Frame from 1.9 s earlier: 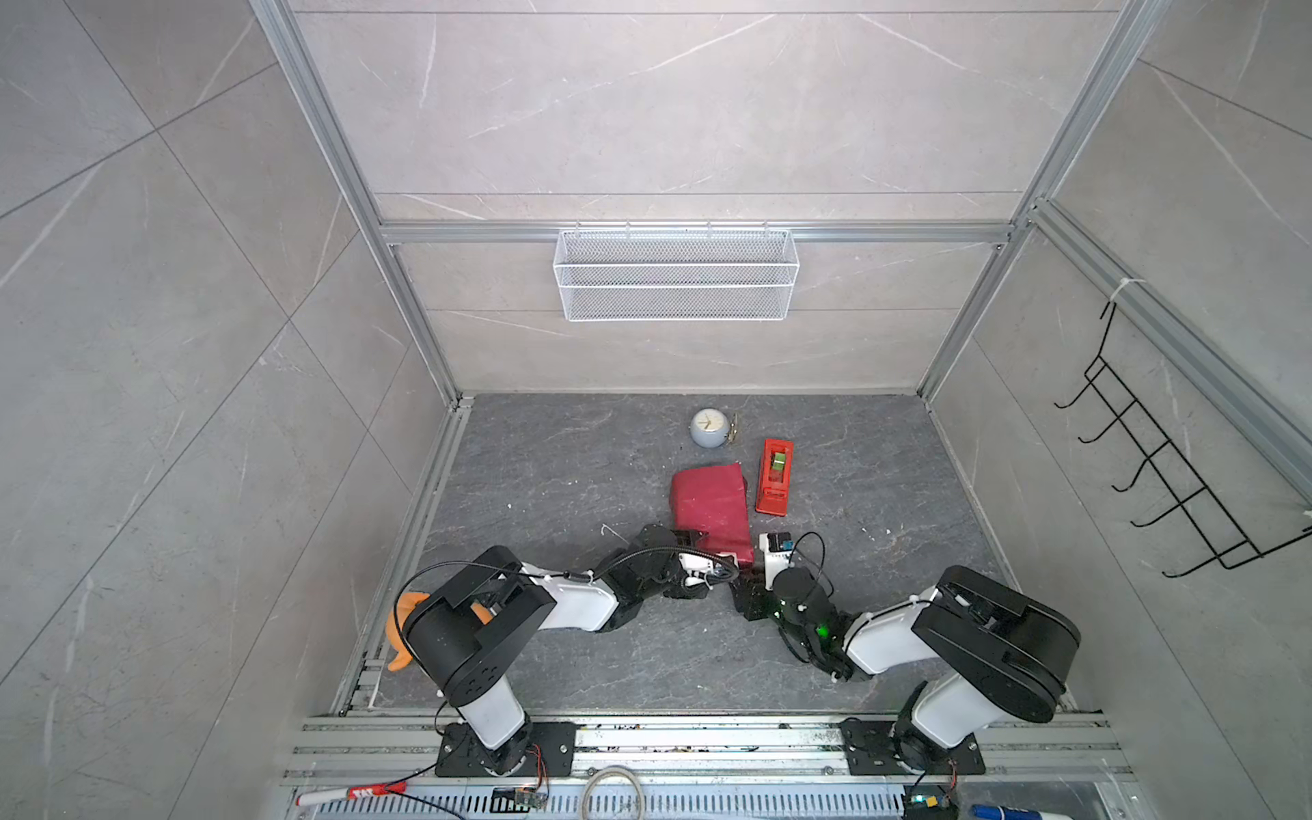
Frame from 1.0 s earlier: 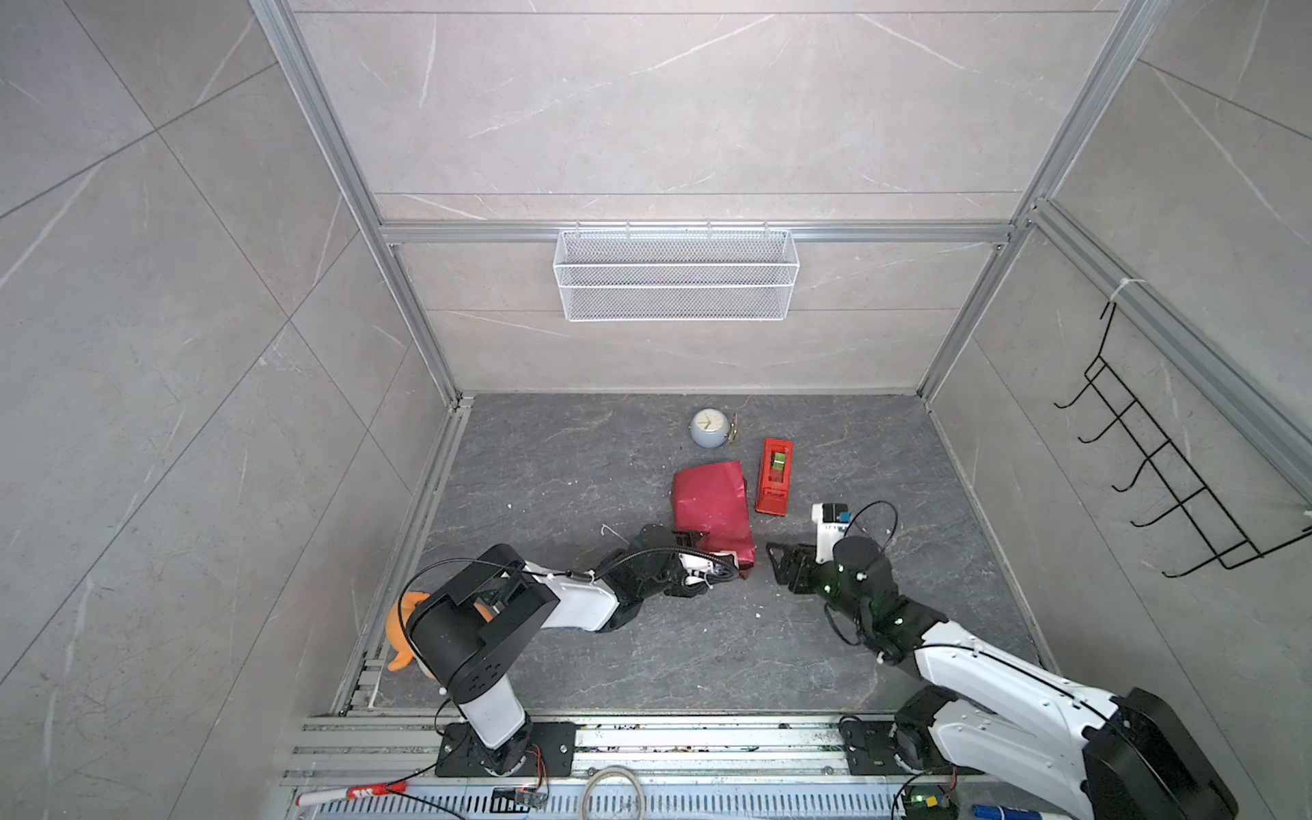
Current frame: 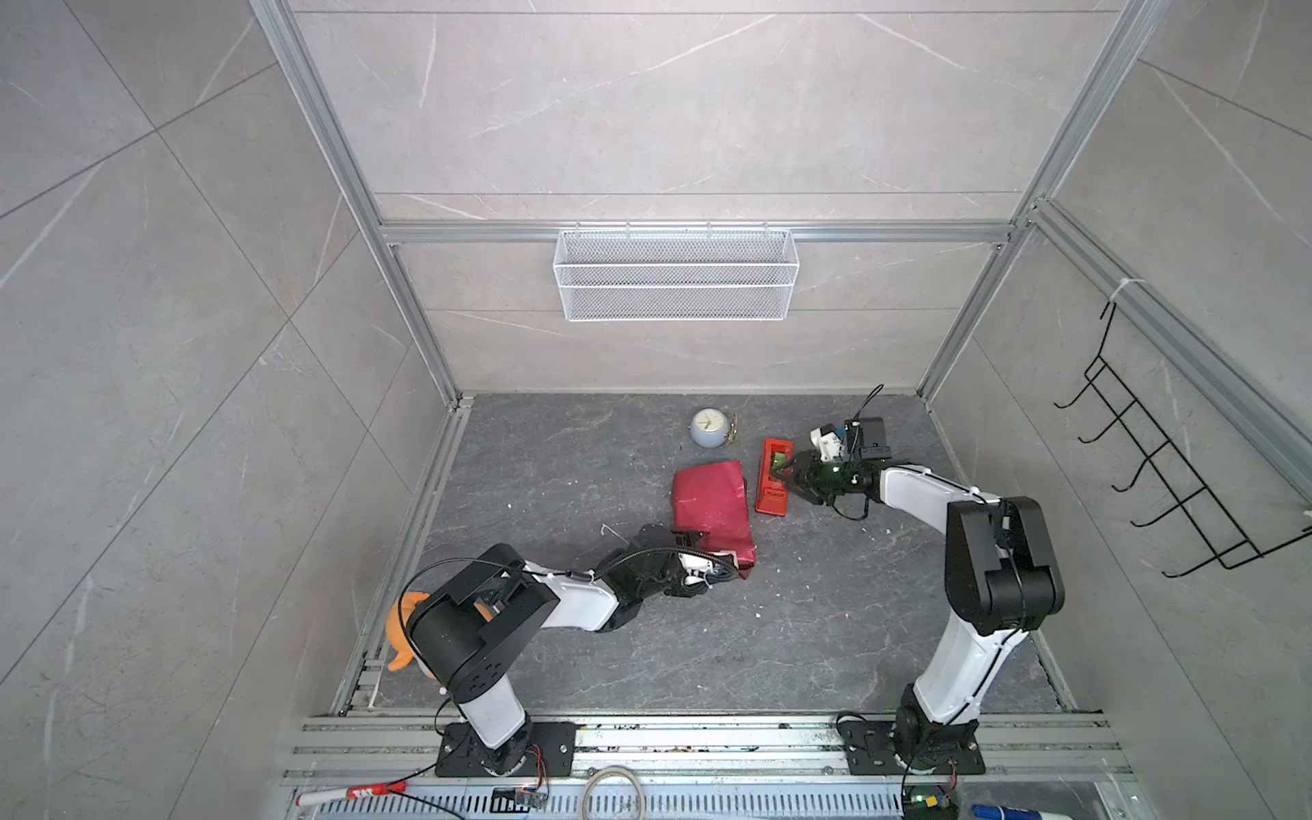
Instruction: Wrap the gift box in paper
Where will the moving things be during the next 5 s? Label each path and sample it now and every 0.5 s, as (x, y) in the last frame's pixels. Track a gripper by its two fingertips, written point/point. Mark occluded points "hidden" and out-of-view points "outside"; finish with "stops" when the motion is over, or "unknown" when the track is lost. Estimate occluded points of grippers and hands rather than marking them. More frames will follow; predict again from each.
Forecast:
robot's right gripper: (772, 473)/(785, 485) (772, 478)/(780, 487) (770, 477)/(774, 483) (770, 481)/(771, 482) (771, 473)/(772, 474) (772, 458)/(773, 460) (773, 448)/(774, 449) (775, 437)/(776, 438) (768, 466)/(769, 468) (766, 489)/(767, 490) (768, 474)/(768, 475)

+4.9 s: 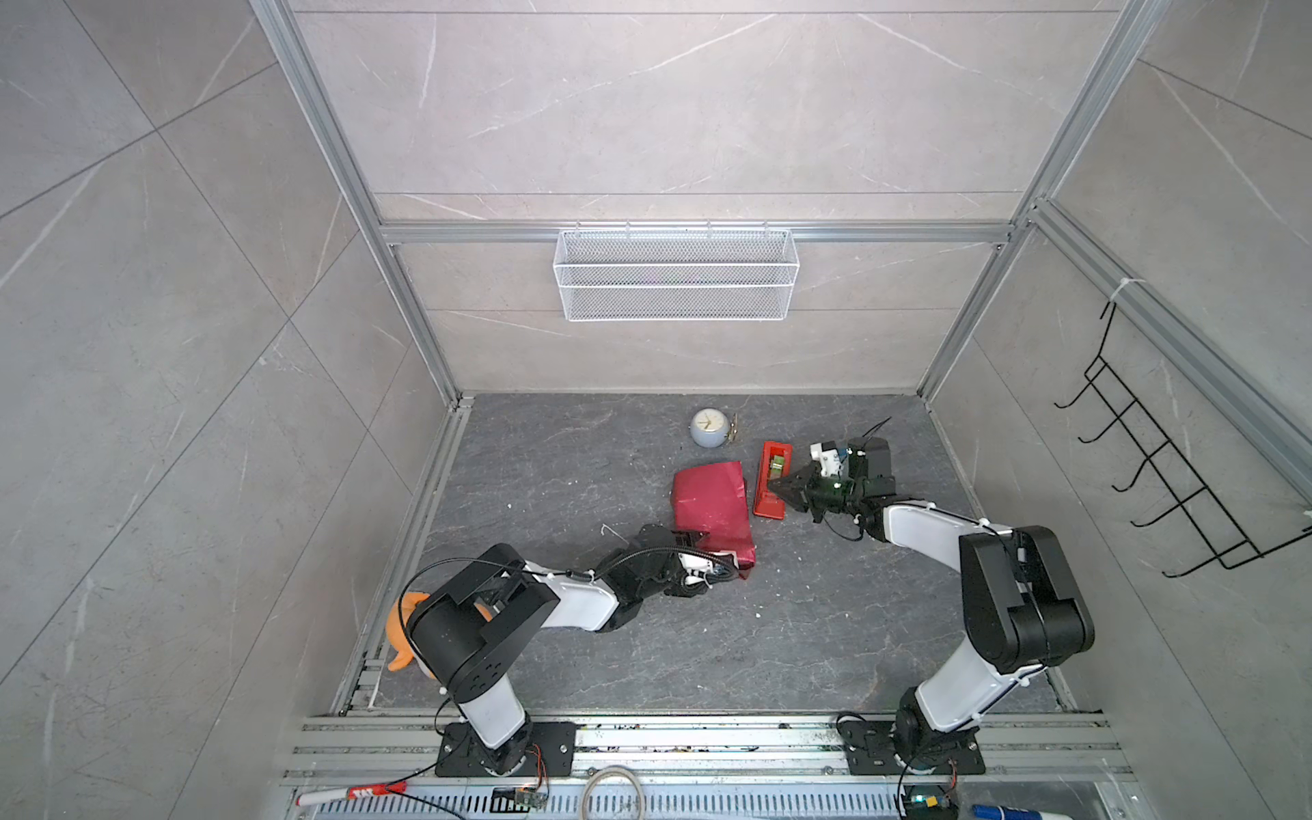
robot's right gripper: (767, 483)/(768, 485) (769, 463)/(769, 465) (771, 451)/(771, 452) (771, 474)/(771, 475) (771, 508)/(772, 509) (770, 528)/(771, 529) (770, 536)/(771, 538) (770, 540)/(770, 541) (769, 540)/(770, 541) (777, 546)/(778, 547) (789, 549)/(790, 550)

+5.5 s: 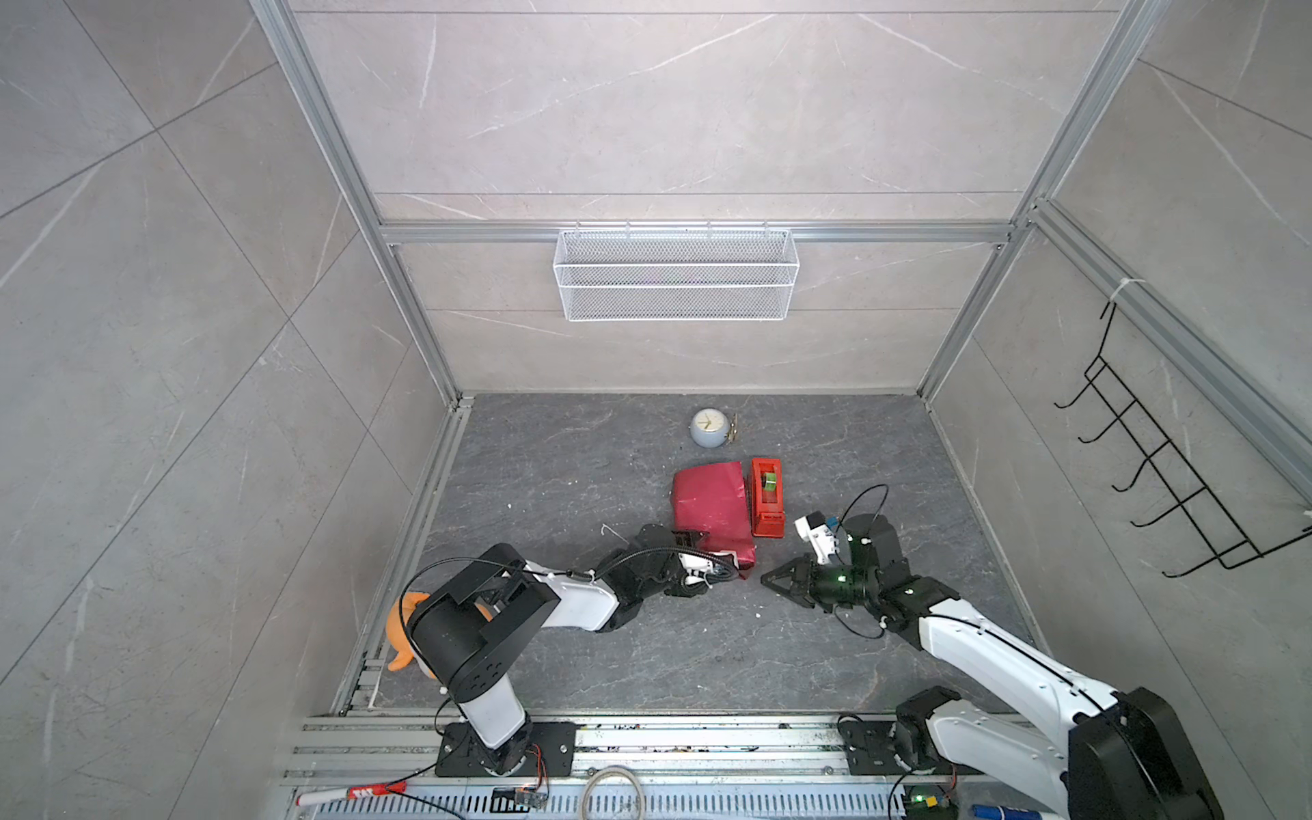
robot's right gripper: (761, 581)/(762, 581) (731, 598)/(732, 598) (740, 617)/(740, 616) (743, 625)/(743, 625) (729, 599)/(730, 599) (719, 586)/(720, 586) stops

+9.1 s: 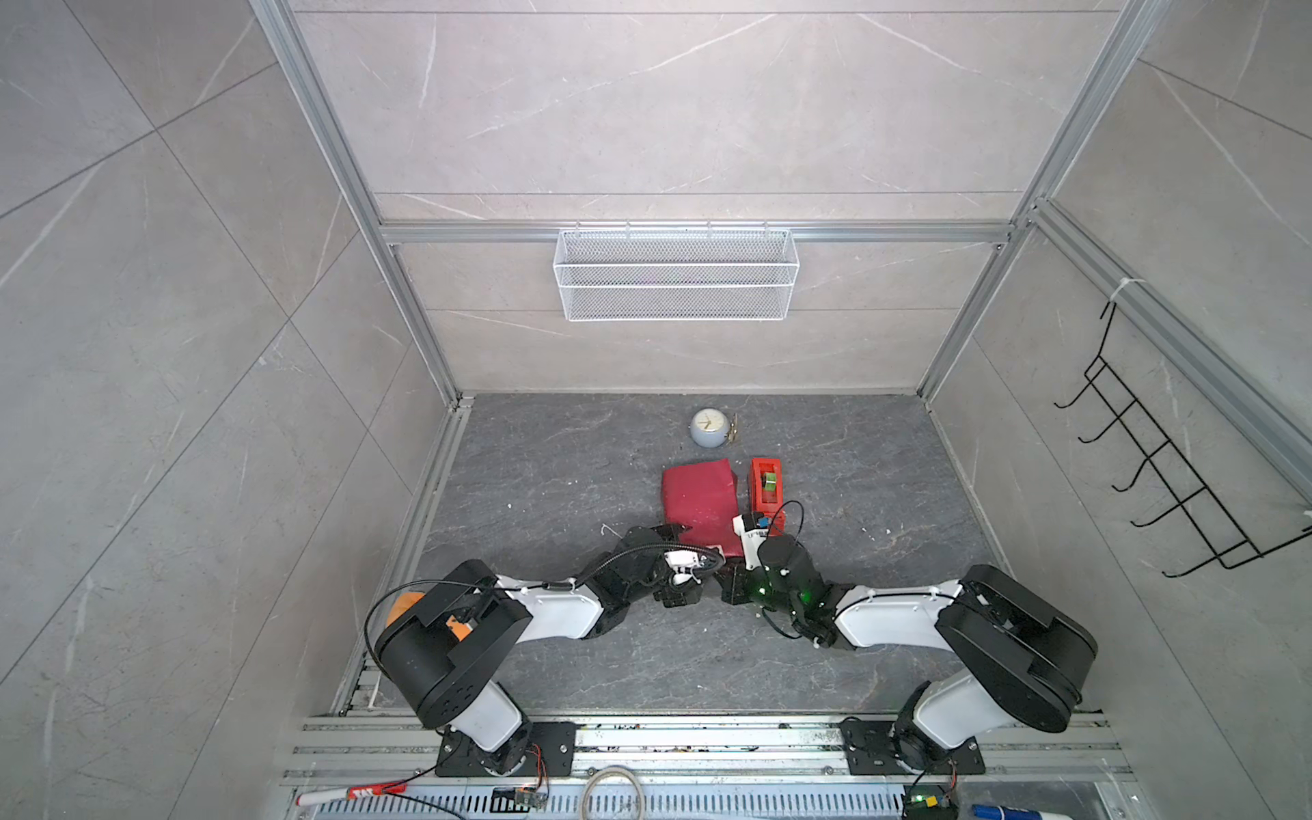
robot's left gripper: (690, 530)/(704, 577) (672, 527)/(695, 573) (655, 529)/(687, 569) (635, 508)/(679, 527) (627, 494)/(666, 482) (649, 506)/(684, 487) (665, 503)/(694, 482) (665, 476)/(693, 455) (664, 476)/(689, 456) (664, 492)/(690, 480) (667, 512)/(692, 509)
robot's right gripper: (710, 568)/(712, 567) (706, 567)/(709, 567) (705, 557)/(708, 557) (714, 575)/(720, 574) (727, 499)/(751, 502) (707, 497)/(737, 502) (698, 492)/(727, 500) (701, 471)/(727, 479) (705, 477)/(728, 486) (707, 493)/(730, 501) (713, 514)/(736, 519)

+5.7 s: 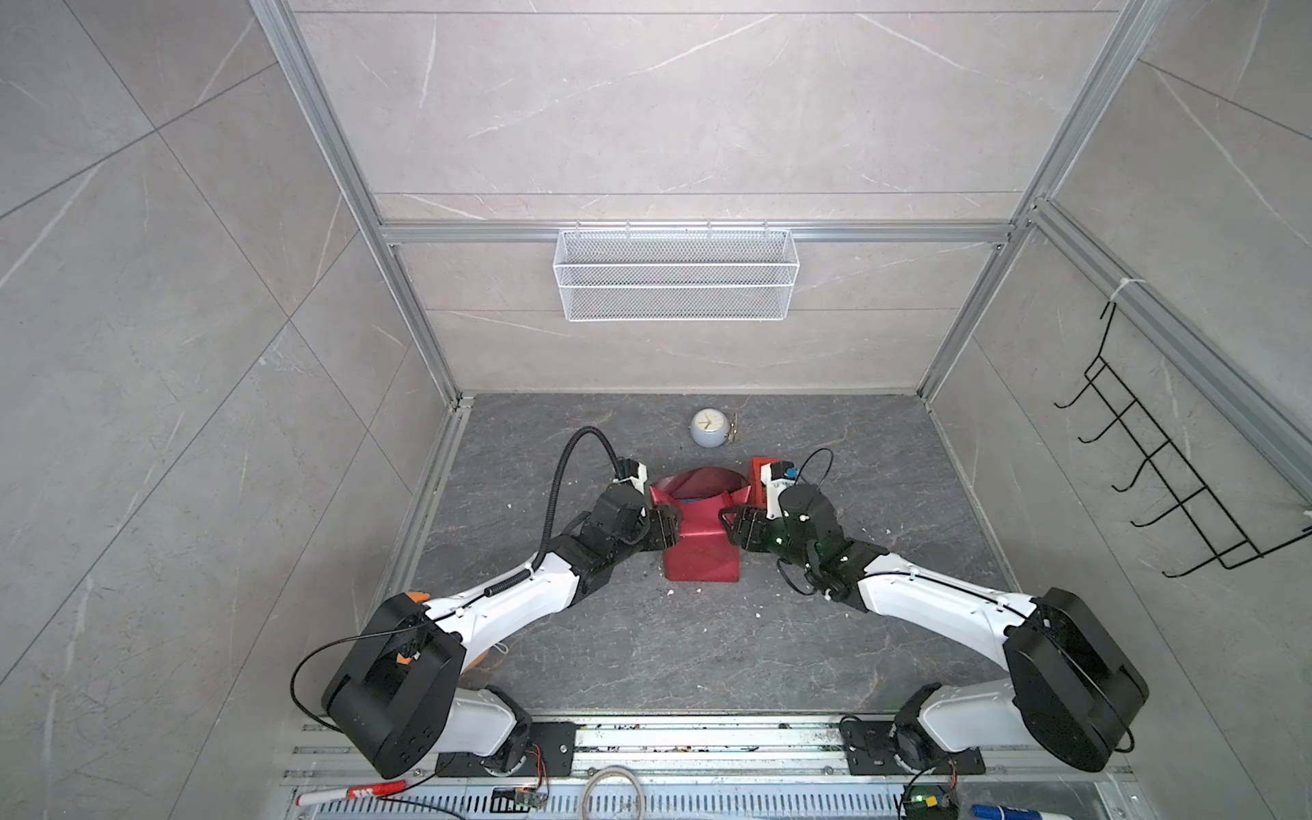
robot's left gripper: (649, 516)/(678, 513) (649, 503)/(674, 502) (654, 501)/(671, 502) (660, 500)/(668, 501) stops
robot's right gripper: (720, 513)/(748, 516) (728, 510)/(752, 510) (731, 507)/(751, 505) (730, 505)/(745, 503) (734, 504)/(743, 503) (736, 504)/(743, 503) (740, 494)/(768, 491) (743, 506)/(767, 507) (728, 506)/(751, 508) (718, 501)/(741, 504) (716, 502)/(738, 505)

